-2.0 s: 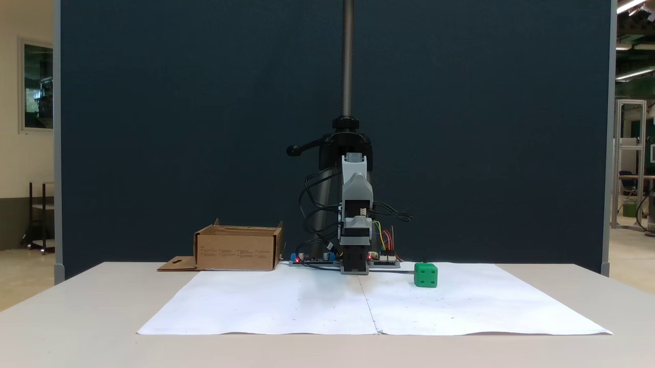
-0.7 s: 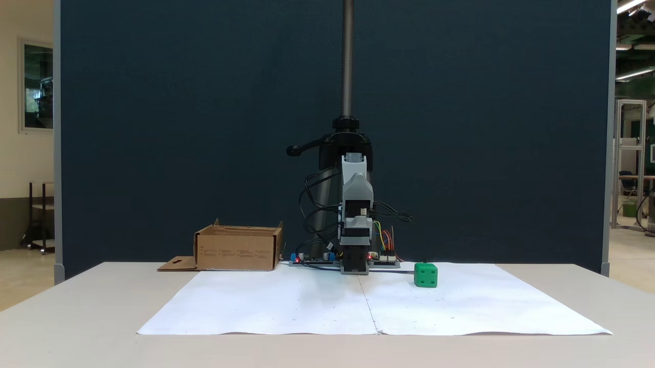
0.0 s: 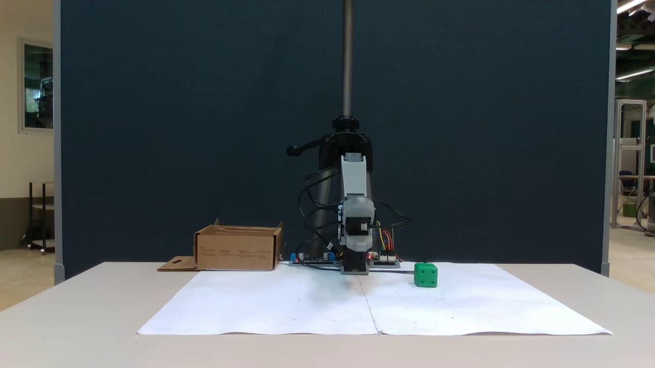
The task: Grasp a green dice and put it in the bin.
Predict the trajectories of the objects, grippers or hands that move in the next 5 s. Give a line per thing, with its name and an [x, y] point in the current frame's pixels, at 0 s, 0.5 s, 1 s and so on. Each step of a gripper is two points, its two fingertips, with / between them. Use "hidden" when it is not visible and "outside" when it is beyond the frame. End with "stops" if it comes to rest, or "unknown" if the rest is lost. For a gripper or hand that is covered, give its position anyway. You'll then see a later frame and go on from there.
gripper: [365, 199]/[366, 232] [373, 217]/[371, 244] [379, 251]/[372, 258] [380, 240]/[374, 247] [389, 255]/[383, 255] [413, 244]/[403, 246] [425, 247]/[411, 247] [433, 252]/[416, 251] [425, 254]/[416, 252] [427, 258]/[418, 254] [425, 267]/[416, 261]

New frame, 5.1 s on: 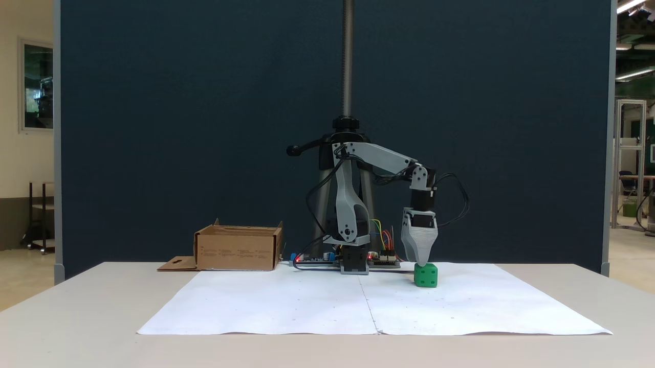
green dice: [426, 275] [426, 275] [426, 275] [426, 275] [426, 275] [426, 275] [426, 275] [426, 275] [426, 275] [418, 256] [369, 223]
gripper: [424, 270]/[415, 263] [425, 274]/[417, 266] [432, 274]/[422, 267] [434, 282]/[425, 273] [434, 285]/[425, 276] [433, 286]/[425, 277] [431, 288]/[424, 279] [428, 286]/[423, 281] [427, 286]/[423, 281] [425, 272]/[423, 268] [370, 232]/[380, 234]

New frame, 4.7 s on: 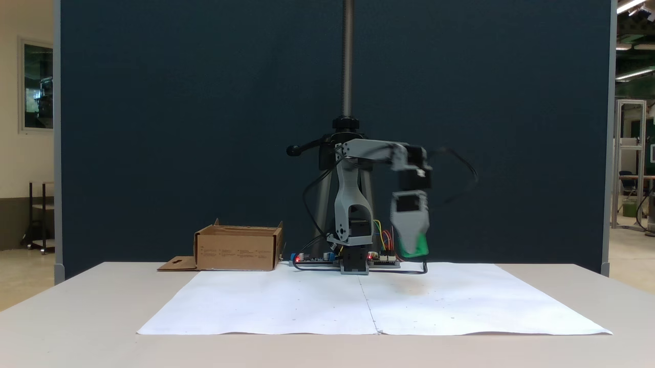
green dice: [413, 244] [339, 210] [266, 181] [245, 190] [238, 209] hidden hidden hidden hidden hidden hidden
gripper: [417, 256]/[420, 254] [337, 214]/[348, 219] [255, 175]/[267, 186] [215, 190]/[226, 198] [220, 216]/[232, 222] [226, 232]/[240, 236] [201, 222]/[226, 232] [206, 154]/[227, 179] [303, 172]/[313, 197] [353, 213]/[353, 239] [360, 241]/[359, 266]

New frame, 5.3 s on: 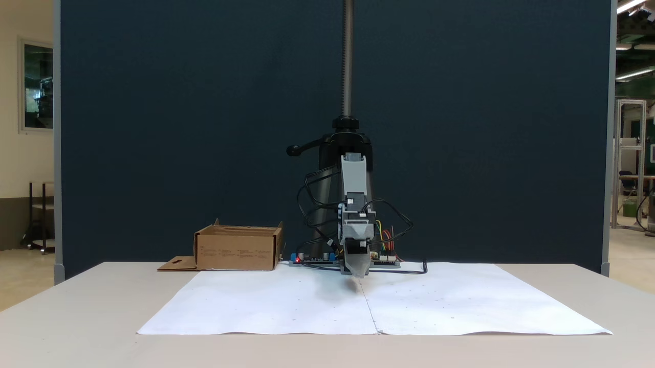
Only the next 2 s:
gripper: [366, 238]/[364, 266] [365, 205]/[365, 239] [365, 178]/[365, 212] stops

